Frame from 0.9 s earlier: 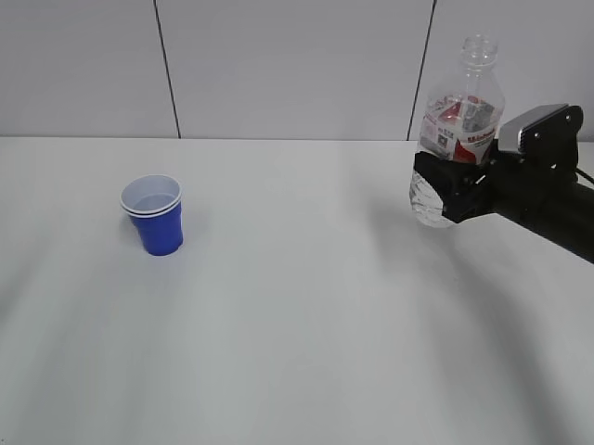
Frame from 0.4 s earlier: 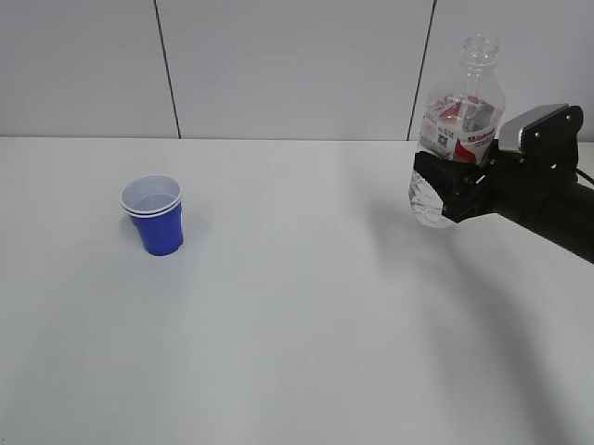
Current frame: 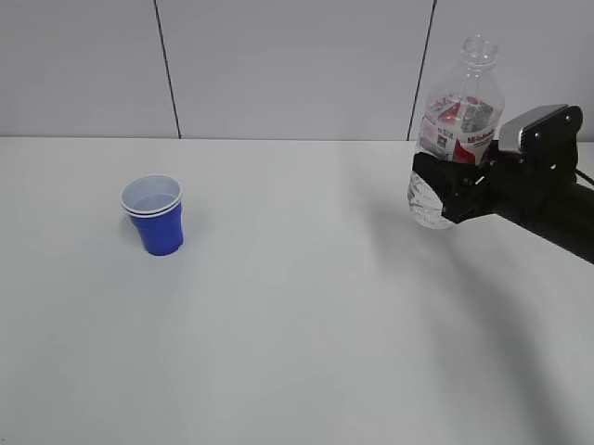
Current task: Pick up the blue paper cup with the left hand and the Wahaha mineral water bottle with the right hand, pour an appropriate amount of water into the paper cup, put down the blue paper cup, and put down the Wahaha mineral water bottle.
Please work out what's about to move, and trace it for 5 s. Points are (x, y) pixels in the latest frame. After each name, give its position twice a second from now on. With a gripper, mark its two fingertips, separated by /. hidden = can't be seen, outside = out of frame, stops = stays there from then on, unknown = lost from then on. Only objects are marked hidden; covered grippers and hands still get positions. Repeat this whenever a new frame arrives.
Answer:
clear Wahaha water bottle: (456, 139) (455, 127) (445, 131) (437, 161) (434, 169) (433, 172) stops
robot's right gripper: (421, 160)/(451, 143) (420, 153)/(449, 136) (418, 151)/(447, 138) (408, 180)/(434, 170) (407, 185)/(433, 175) (403, 189)/(432, 176) (400, 192)/(433, 175) (400, 194)/(433, 175) (410, 210)/(445, 192) (427, 209)/(466, 190) (449, 211)/(493, 190)

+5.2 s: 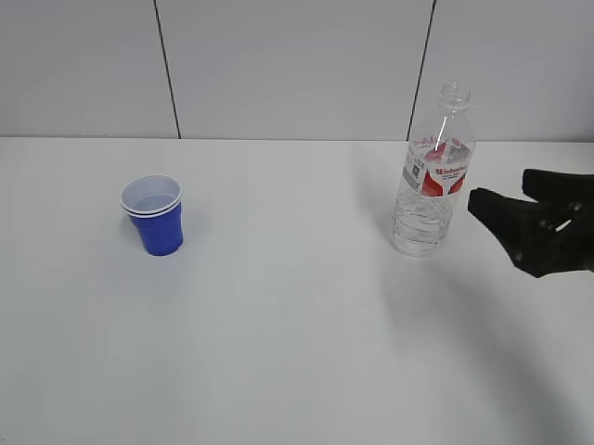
robot's right gripper: (468, 194)/(516, 173) (557, 159)/outside outside outside stops

